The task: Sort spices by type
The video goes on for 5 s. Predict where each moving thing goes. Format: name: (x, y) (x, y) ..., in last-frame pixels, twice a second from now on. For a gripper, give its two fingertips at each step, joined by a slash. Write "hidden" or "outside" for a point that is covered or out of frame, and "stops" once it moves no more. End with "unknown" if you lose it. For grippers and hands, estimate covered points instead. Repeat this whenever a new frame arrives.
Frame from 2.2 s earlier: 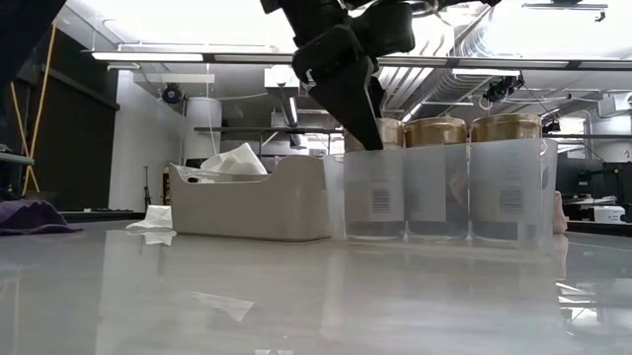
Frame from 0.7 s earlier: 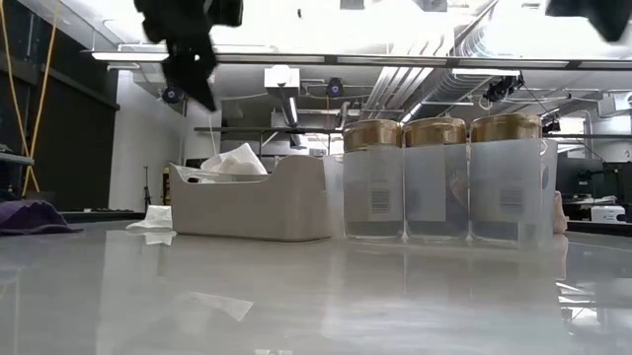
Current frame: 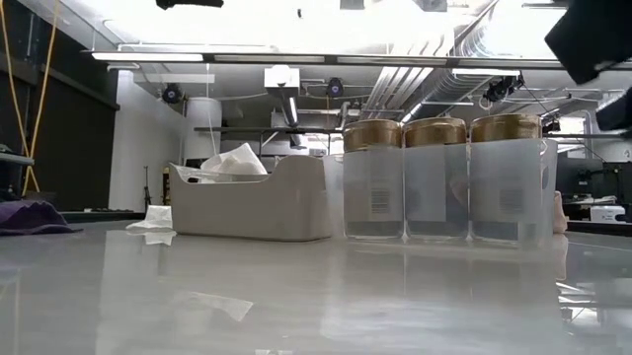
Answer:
robot's left gripper: (225, 4)/outside outside outside outside outside outside outside outside outside stops
robot's right gripper: outside outside (420, 71)/(427, 82) (389, 171)/(400, 174) (388, 191)/(405, 194) (385, 191)/(402, 194) (398, 194)/(398, 190) (409, 206)/(398, 199) (358, 173)/(353, 167) (400, 167)/(400, 173) (402, 185)/(401, 186)

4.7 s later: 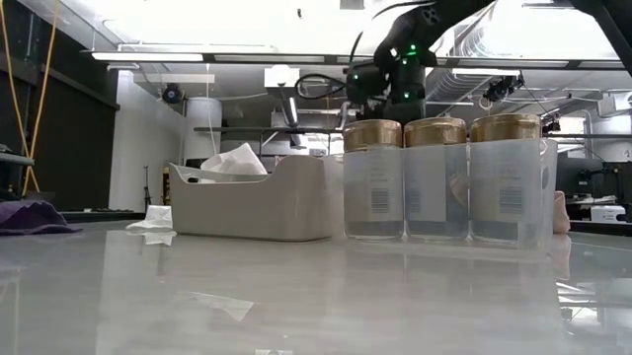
robot's left gripper: outside outside outside outside outside outside outside outside (199, 6)/outside stops
robot's right gripper: (406, 179)/(407, 184) (409, 192)/(409, 193) (417, 202)/(417, 202) (394, 208)/(394, 208) (392, 192)/(388, 192) (398, 215)/(378, 210) (382, 219)/(363, 213) (381, 215)/(372, 213) (367, 168)/(367, 168) (378, 179)/(371, 181) (386, 215)/(374, 210)

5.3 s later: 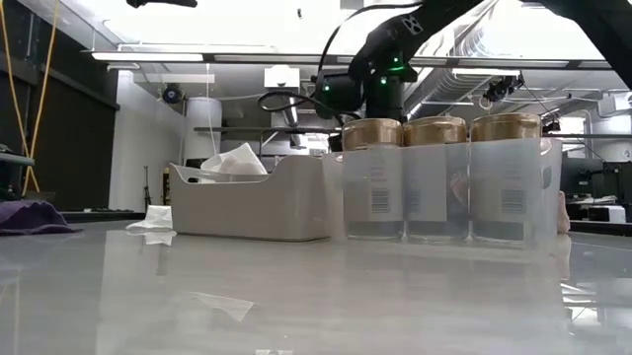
robot's left gripper: (199, 6)/outside (200, 5)/outside (200, 5)/outside (200, 4)/outside (200, 4)/outside (200, 4)/outside (200, 5)/outside outside (265, 26)/outside outside outside
robot's right gripper: (388, 216)/(378, 210) (389, 195)/(393, 192) (397, 191)/(418, 191) (374, 192)/(405, 194) (386, 210)/(422, 208) (377, 212)/(409, 214) (379, 218)/(407, 218) (393, 220)/(406, 218) (384, 88)/(386, 100) outside/(390, 12) outside

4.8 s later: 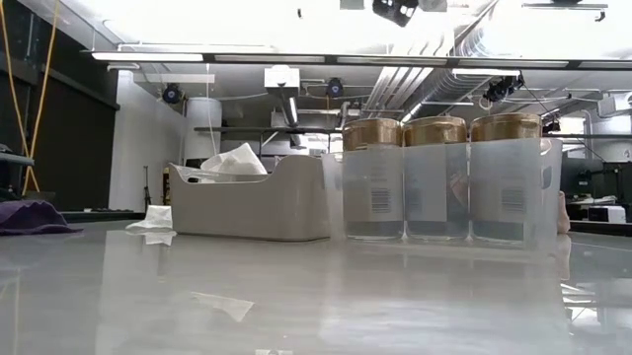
robot's left gripper: outside outside outside outside outside (331, 45)/(326, 48) (336, 92)/(342, 87) (360, 174)/(366, 175) (358, 200)/(356, 205) (346, 196)/(342, 199) (338, 189)/(340, 188)
robot's right gripper: outside outside outside outside outside outside/(387, 14) outside/(434, 24) (422, 31)/(430, 57) (411, 32)/(422, 61) (407, 29)/(417, 59) (406, 29)/(417, 59)

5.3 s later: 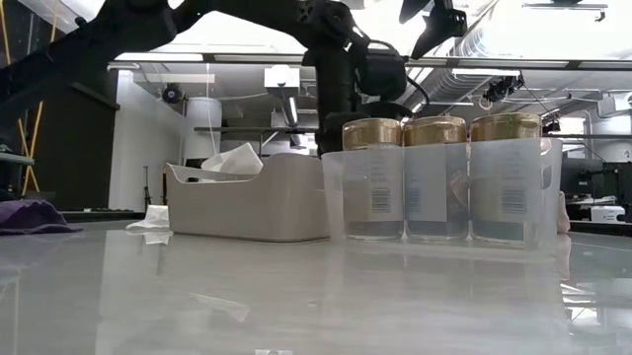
robot's left gripper: (340, 197)/(343, 195) (343, 206)/(347, 206) (336, 202)/(342, 201) (347, 157)/(359, 147) (365, 196)/(365, 196) (349, 216)/(349, 216) (350, 186)/(350, 186) (292, 96)/(292, 96) (220, 40)/(220, 40) (236, 16)/(236, 16) (238, 24)/(238, 24)
robot's right gripper: (403, 27)/(414, 58) (402, 27)/(414, 58) (402, 26)/(413, 57) (400, 26)/(411, 57) (402, 27)/(414, 58) (402, 27)/(414, 58) (400, 26)/(411, 57) (399, 30)/(410, 58) (482, 13)/(479, 58) outside outside

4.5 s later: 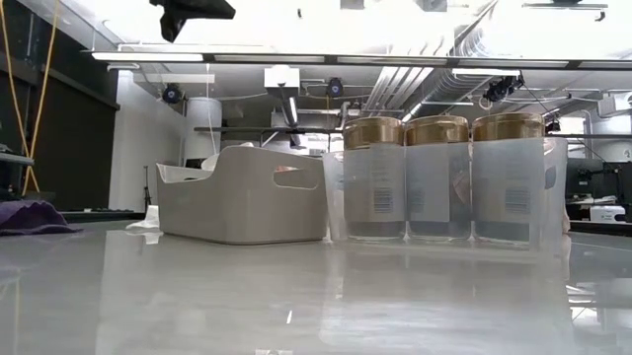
robot's left gripper: (236, 16)/(236, 16) (238, 24)/(238, 24) (238, 23)/(238, 23) (238, 23)/(238, 23) (238, 23)/(238, 23) (238, 23)/(238, 23) (236, 28)/(236, 28) stops

